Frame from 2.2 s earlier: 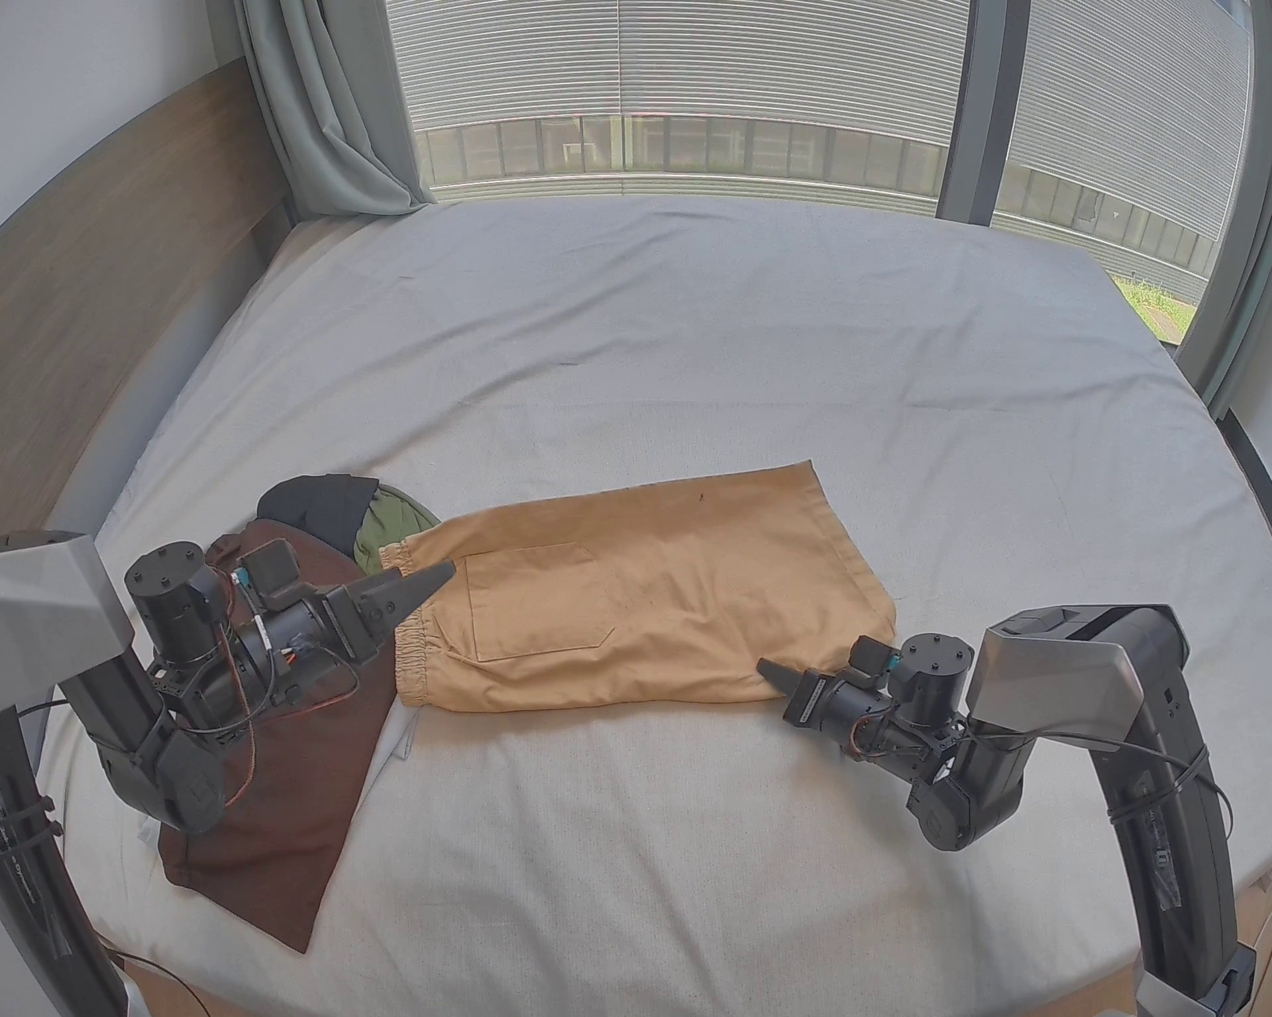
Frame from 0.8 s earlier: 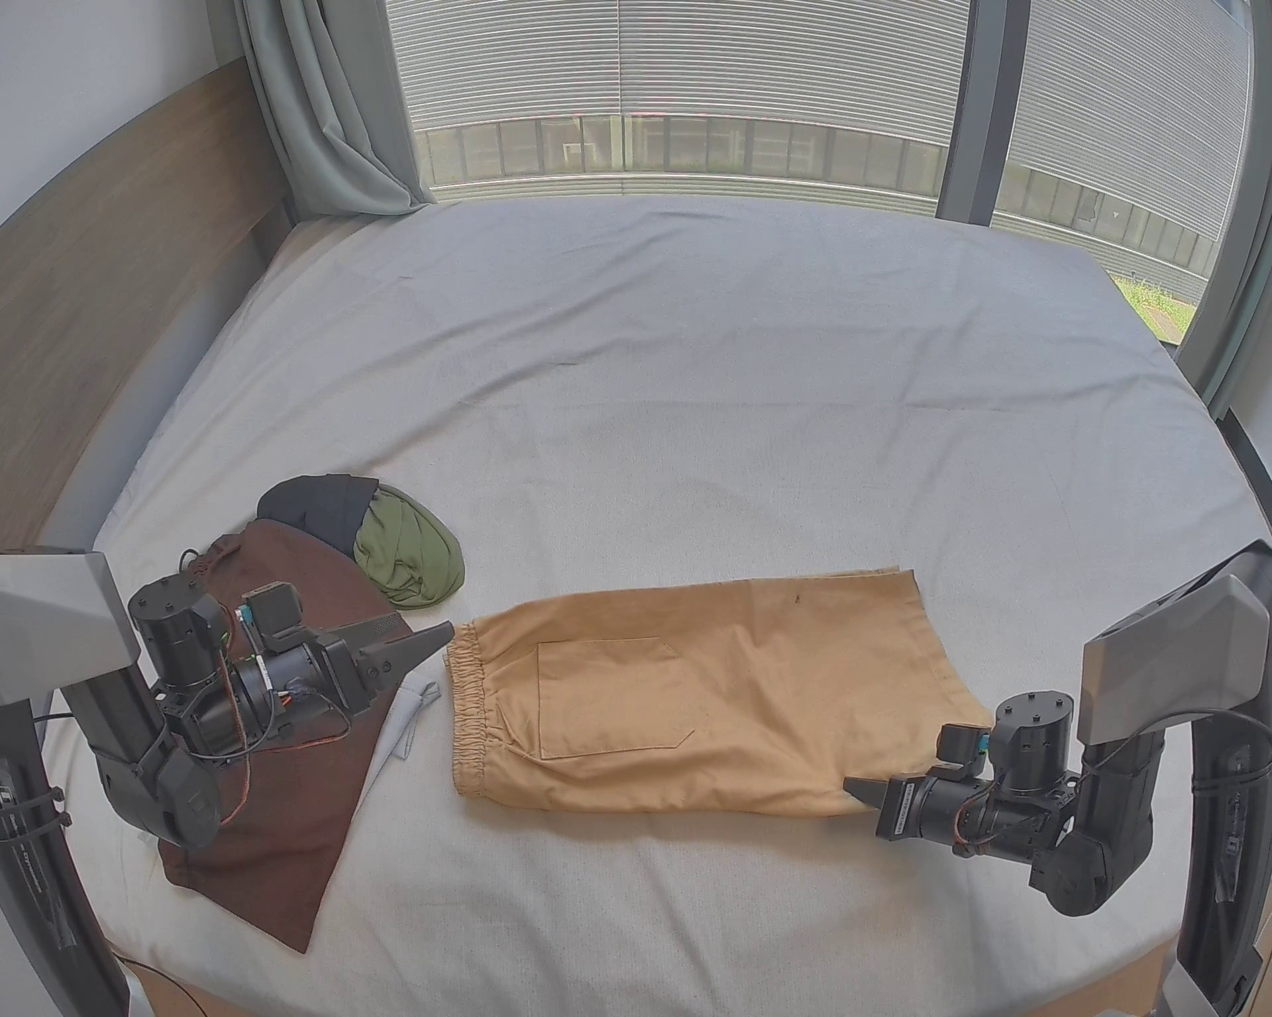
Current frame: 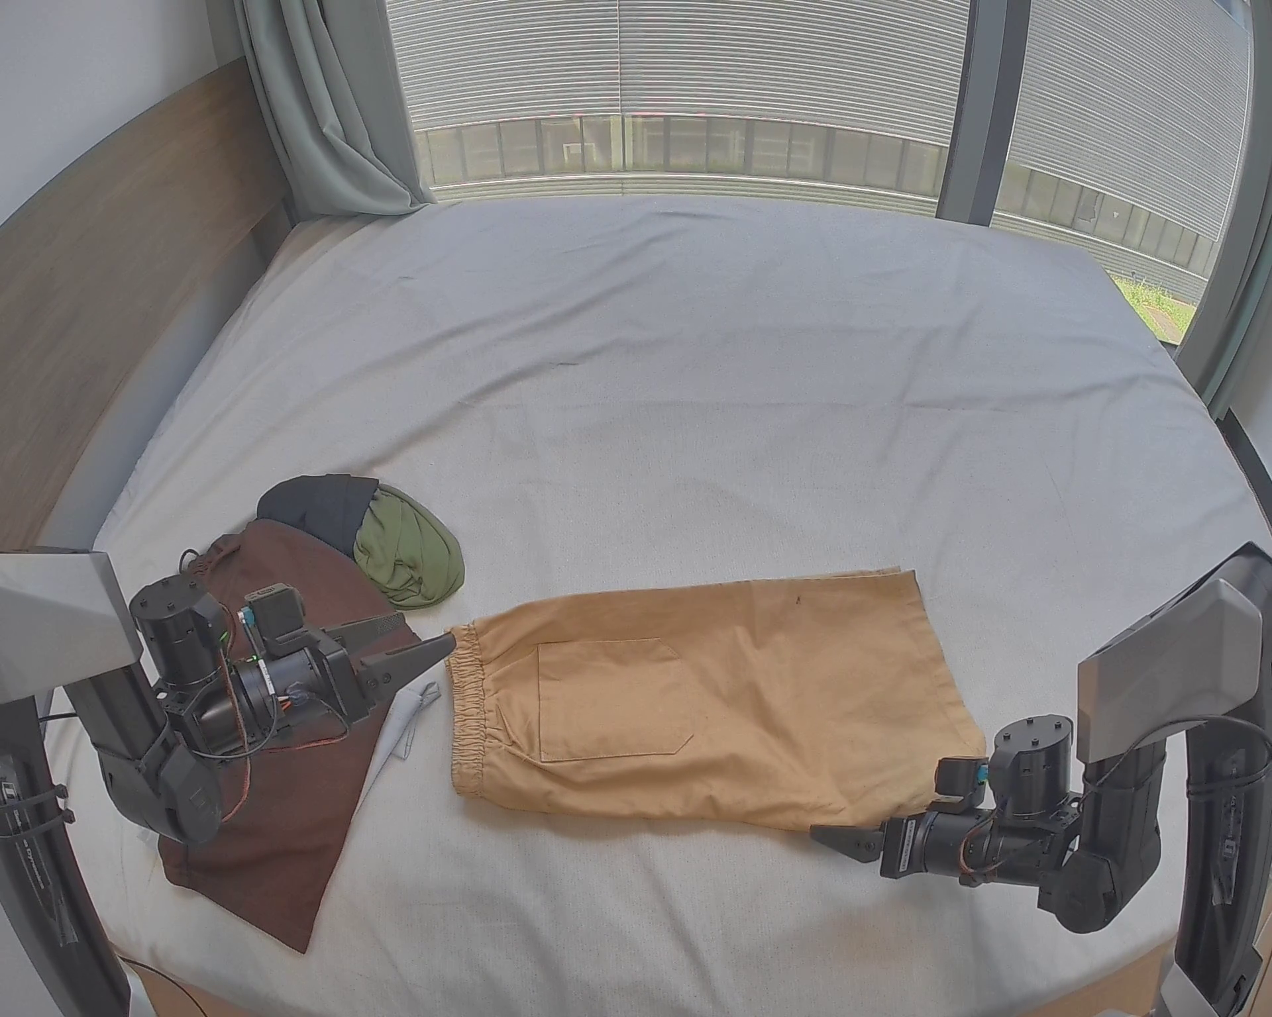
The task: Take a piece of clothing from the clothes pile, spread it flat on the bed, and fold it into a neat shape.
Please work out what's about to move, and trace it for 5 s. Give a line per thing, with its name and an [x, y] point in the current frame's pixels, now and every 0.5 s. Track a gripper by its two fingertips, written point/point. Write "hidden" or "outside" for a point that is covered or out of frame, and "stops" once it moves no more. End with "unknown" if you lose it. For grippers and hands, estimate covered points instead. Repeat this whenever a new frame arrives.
tan shorts: [713, 701] [713, 701] [713, 701] [713, 701] [713, 701] [713, 701] [713, 701] [711, 701] [708, 700] [698, 699] [663, 702]
robot's left gripper: [404, 620]/[452, 643] [407, 622]/[455, 645] [408, 627]/[457, 649] [419, 662]/[467, 679] [439, 714]/[487, 726] [455, 734]/[506, 732] [479, 727]/[531, 703] [501, 710]/[528, 697] [508, 704]/[515, 701] [487, 688]/[493, 685] [454, 682]/[459, 679]
robot's right gripper: [814, 827]/[878, 816] [794, 858]/[853, 832] [809, 800]/[860, 774] [845, 732]/[891, 715] [844, 736]/[891, 719] [835, 746]/[883, 729] stops

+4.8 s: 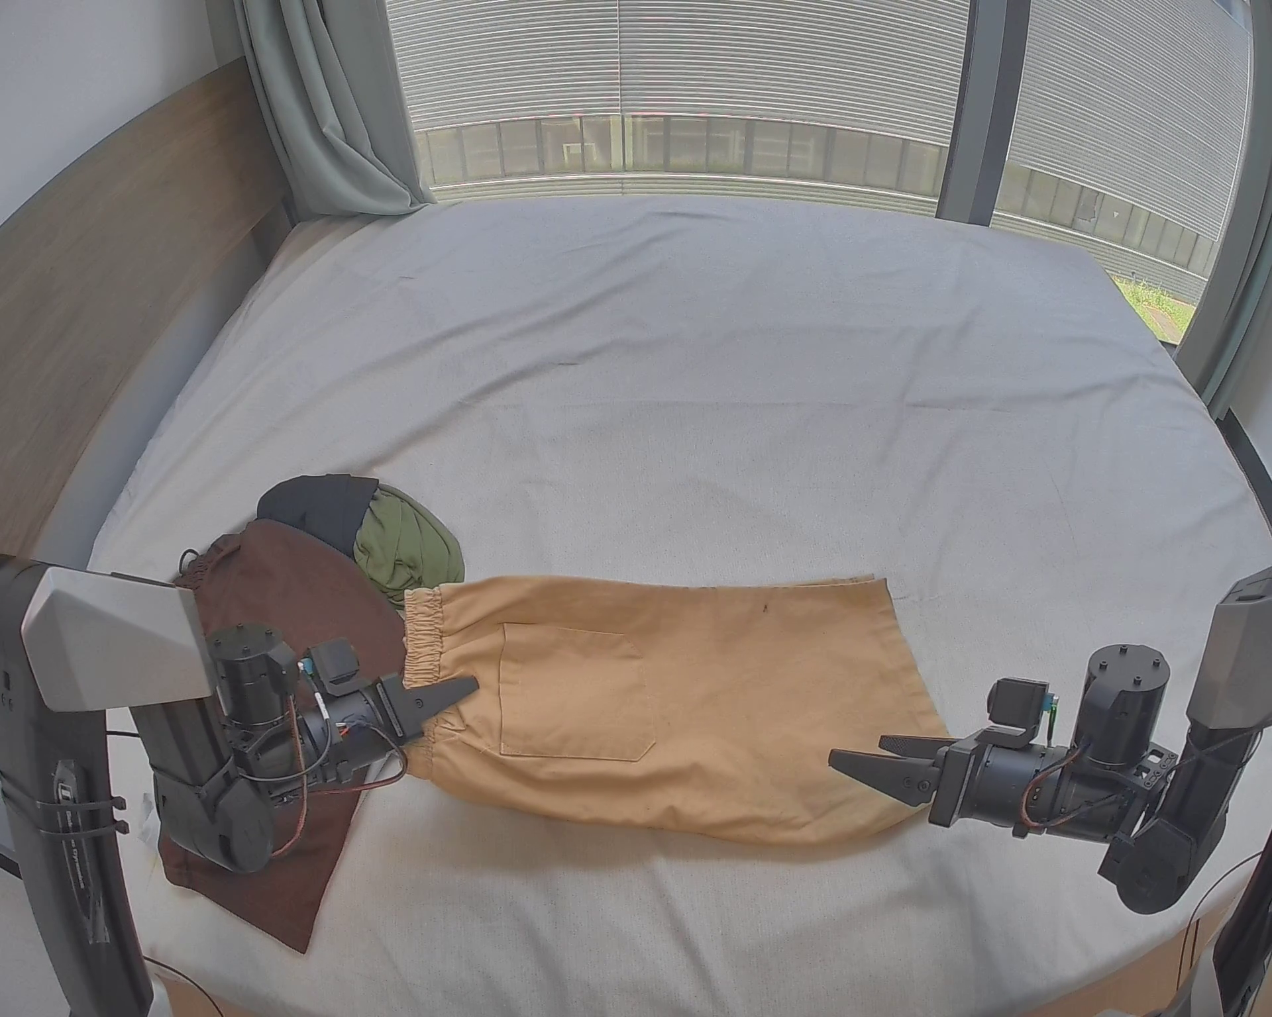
tan shorts: [678, 701] [640, 703] [648, 702] [657, 702] [668, 701] [701, 704] [730, 708] [744, 715] [757, 721] stops
robot's left gripper: [470, 688]/[475, 685] [427, 669]/[431, 665] [414, 658]/[418, 655] [448, 656]/[453, 653] [506, 651]/[512, 648] [596, 627]/[602, 624] [667, 644]/[672, 640] [739, 659]/[744, 654] [769, 686]/[775, 681] [745, 686]/[787, 653] [666, 660]/[714, 636]
robot's right gripper: [833, 753]/[882, 737] [833, 754]/[882, 738] [833, 754]/[882, 738] [834, 753]/[883, 738] [835, 752]/[884, 736] [841, 744]/[889, 730] [850, 717]/[898, 707] [855, 702]/[903, 694] [858, 694]/[906, 687] [854, 703]/[902, 697] [831, 746]/[882, 738]

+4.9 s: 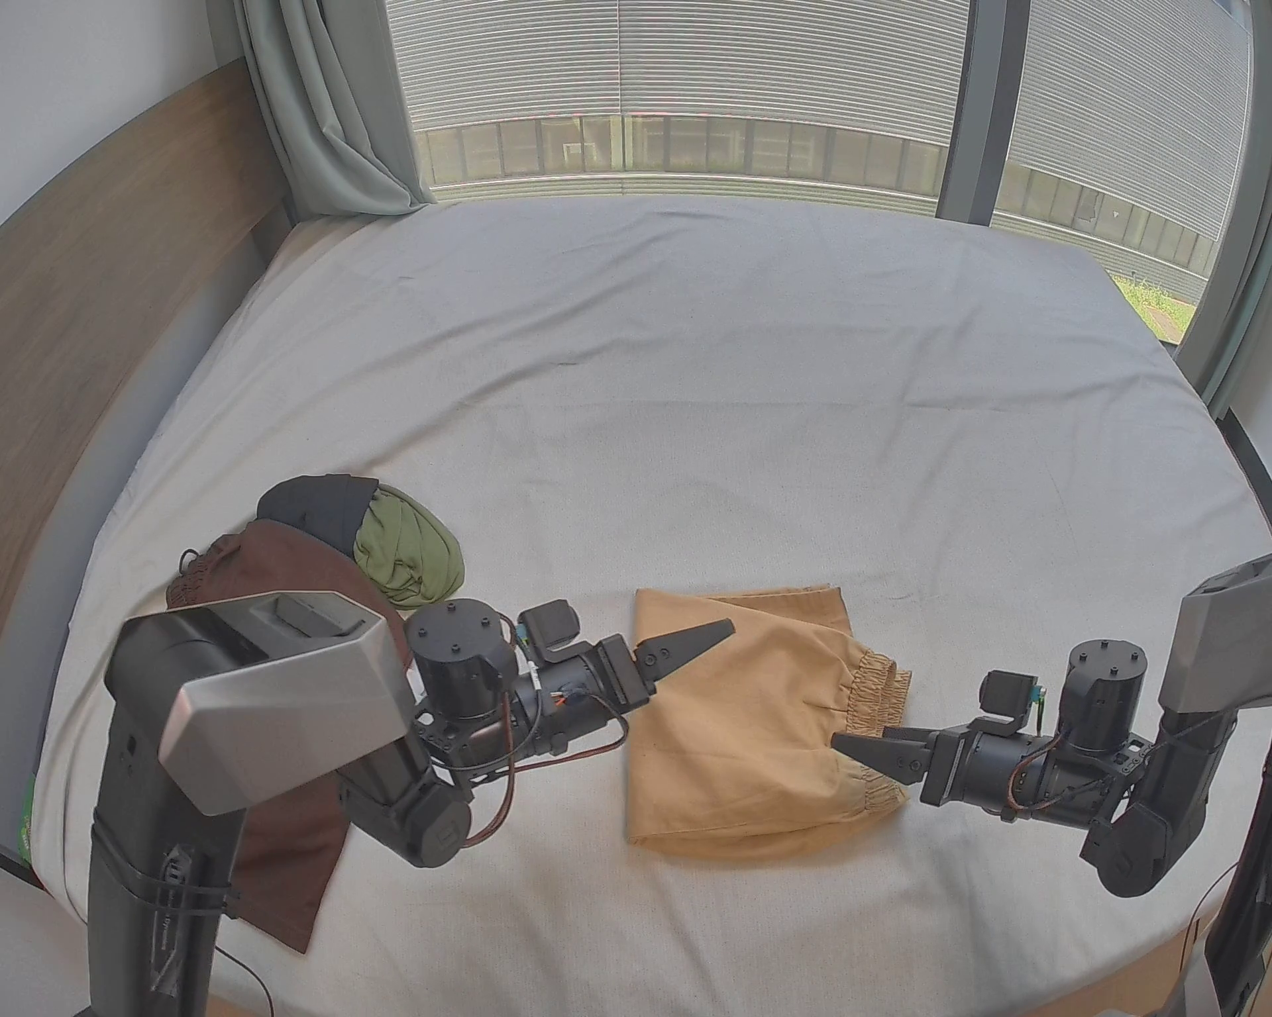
tan shorts: [757, 723] [758, 725] [759, 727] [759, 727] [759, 727] [759, 727] [757, 725] [755, 721] [755, 712] [749, 701] [736, 684]
robot's left gripper: [682, 657]/[728, 631] [554, 650]/[607, 637] [462, 642]/[521, 656] [441, 675]/[499, 739] [435, 693]/[486, 770] [433, 690]/[485, 768] stops
robot's right gripper: [836, 736]/[886, 728] [819, 779]/[872, 772] [813, 803]/[867, 796] [813, 810]/[867, 803] [862, 802]/[917, 785] [829, 804]/[883, 799] [828, 794]/[835, 793] [822, 790]/[830, 789] [819, 748]/[827, 747] [816, 723]/[824, 722] [795, 685]/[803, 684]

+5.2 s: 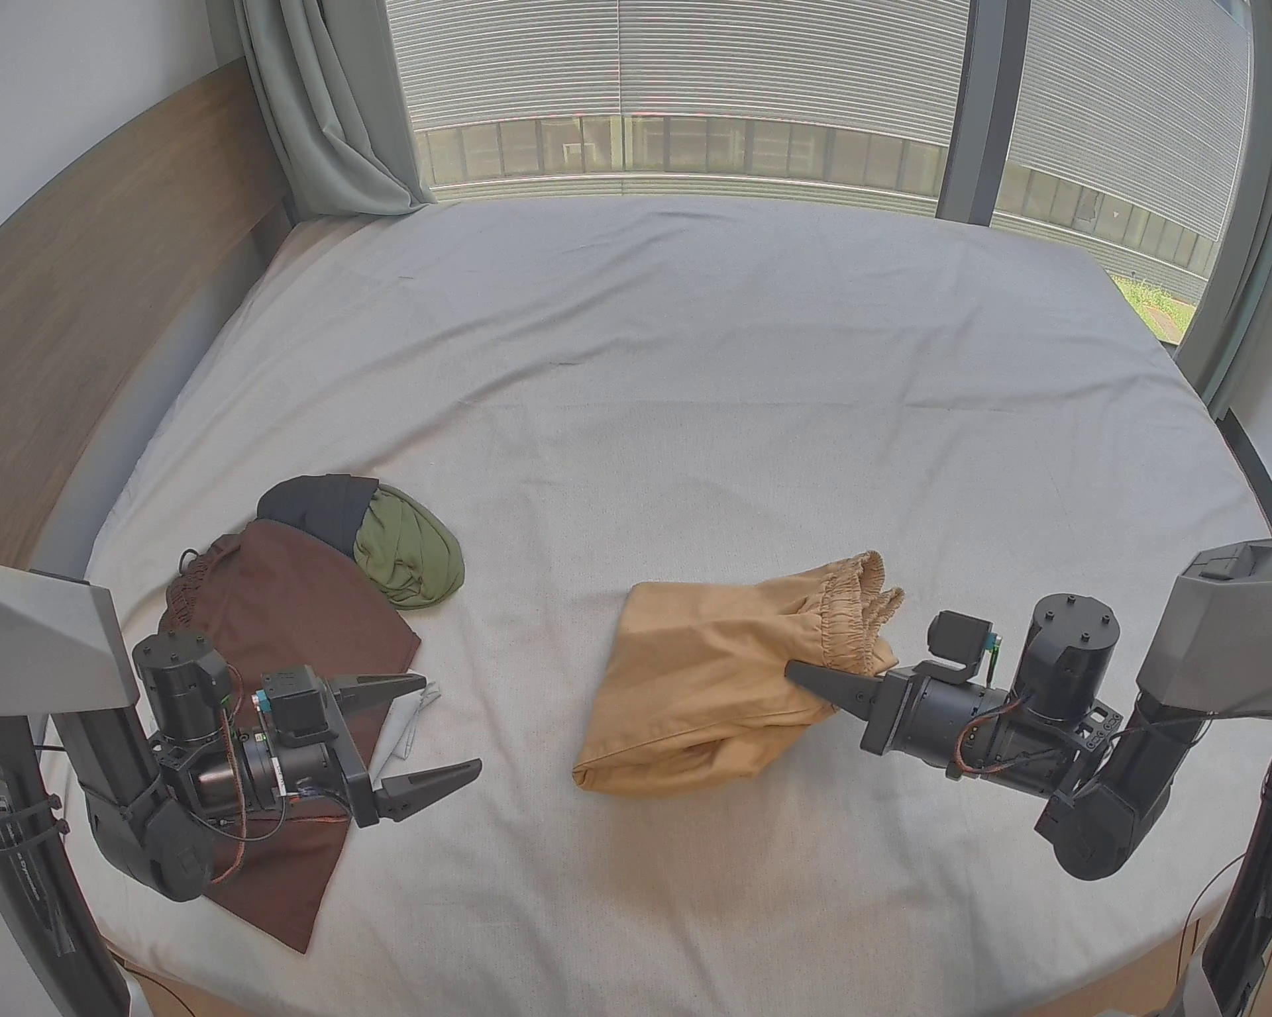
tan shorts: [729, 675] [714, 612] [699, 549] [681, 483] [668, 454] [670, 484] [672, 510] [673, 536] [675, 549] stops
robot's right gripper: [790, 663]/[797, 663] [770, 576]/[776, 578] [748, 497]/[753, 500] [723, 405]/[728, 410] [706, 431]/[712, 435] [709, 401]/[714, 406] [701, 399]/[706, 403] [720, 545]/[726, 548] [732, 606]/[738, 609] [720, 595]/[762, 610] [788, 525]/[826, 548]

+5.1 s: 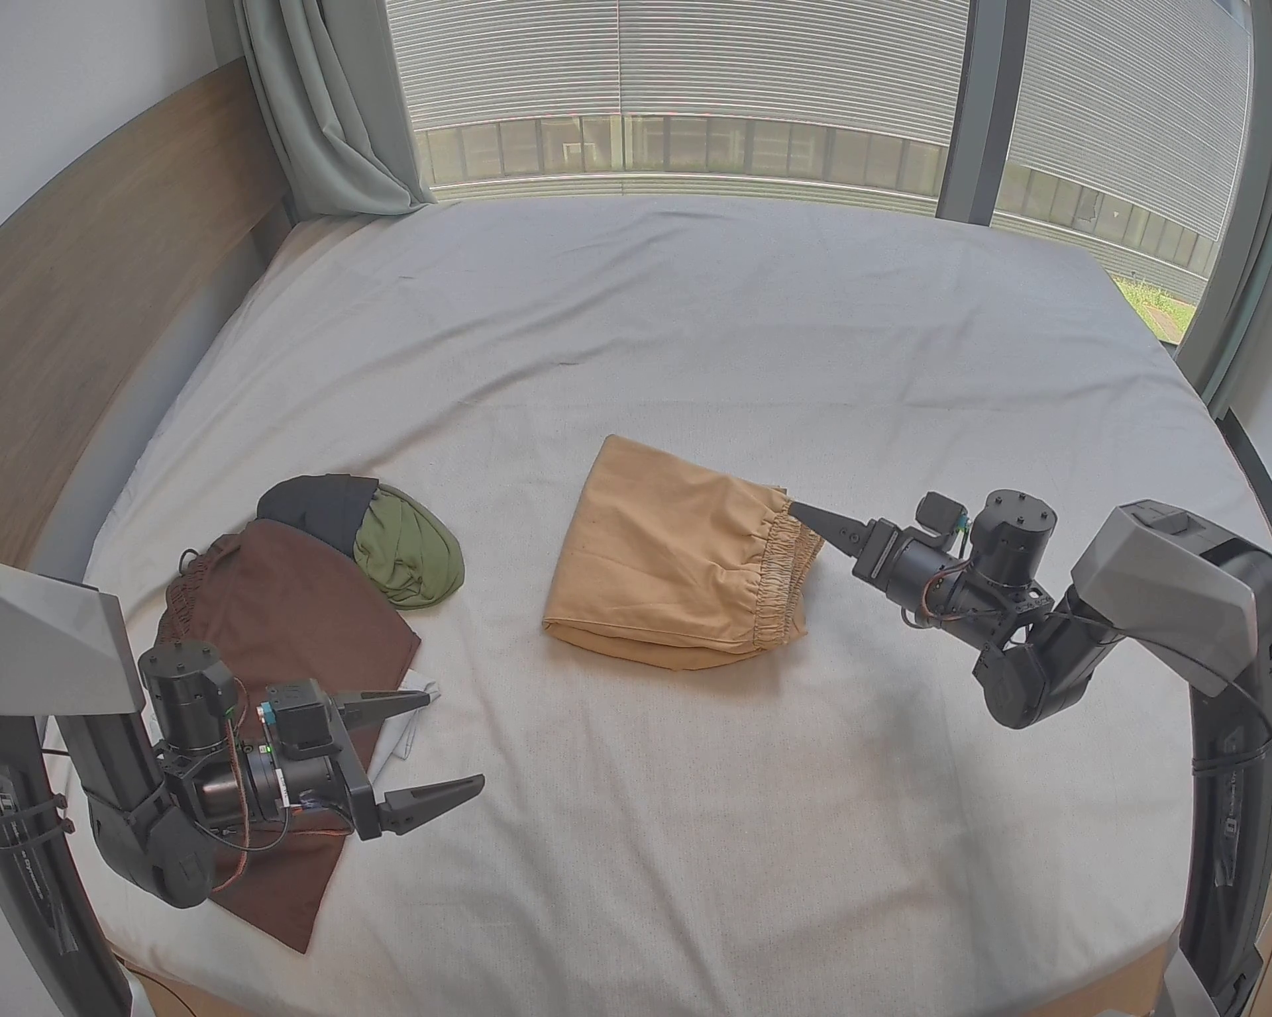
robot's left gripper: [429, 702]/[480, 782] [428, 700]/[479, 780] [428, 700]/[479, 780] [444, 697]/[495, 785] [495, 689]/[543, 821] [355, 664]/[422, 855] [206, 726]/[277, 895] [144, 866]/[233, 1001] [82, 849]/[177, 932] [58, 849]/[148, 903] [60, 853]/[150, 905]
robot's right gripper: [793, 504]/[831, 528] [745, 492]/[786, 514] [725, 551]/[768, 567] [740, 515]/[784, 532] [906, 476]/[961, 478] [1134, 540]/[1175, 508] [1195, 758]/[1232, 683] [1183, 851]/[1243, 790] [1206, 844]/[1271, 791] [1205, 846]/outside [1194, 862]/[1260, 797]

